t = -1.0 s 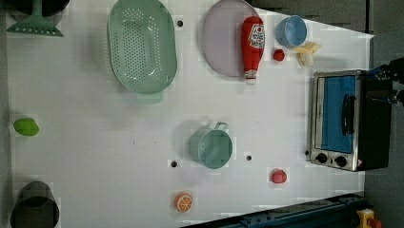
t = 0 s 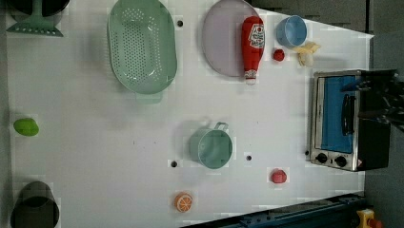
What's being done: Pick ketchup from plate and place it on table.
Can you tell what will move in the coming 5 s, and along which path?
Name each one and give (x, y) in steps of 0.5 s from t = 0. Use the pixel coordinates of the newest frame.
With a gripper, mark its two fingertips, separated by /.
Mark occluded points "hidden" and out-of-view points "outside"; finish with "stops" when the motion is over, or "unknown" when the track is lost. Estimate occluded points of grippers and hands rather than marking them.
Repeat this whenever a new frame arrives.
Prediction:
red ketchup bottle: (252, 47) (252, 47) (252, 47) (252, 47) (252, 47) (252, 47) (253, 43) (263, 46) (309, 64) (337, 85) (290, 116)
black robot gripper: (341, 89)/(358, 115) (295, 81)/(314, 102) (274, 71)/(294, 84) (258, 64)/(278, 72) (244, 58)/(264, 63) (237, 53)/(254, 56) (240, 47)/(254, 49) (250, 48)/(263, 50) (293, 65)/(307, 68) (320, 85)/(334, 89) (276, 116)/(290, 119)

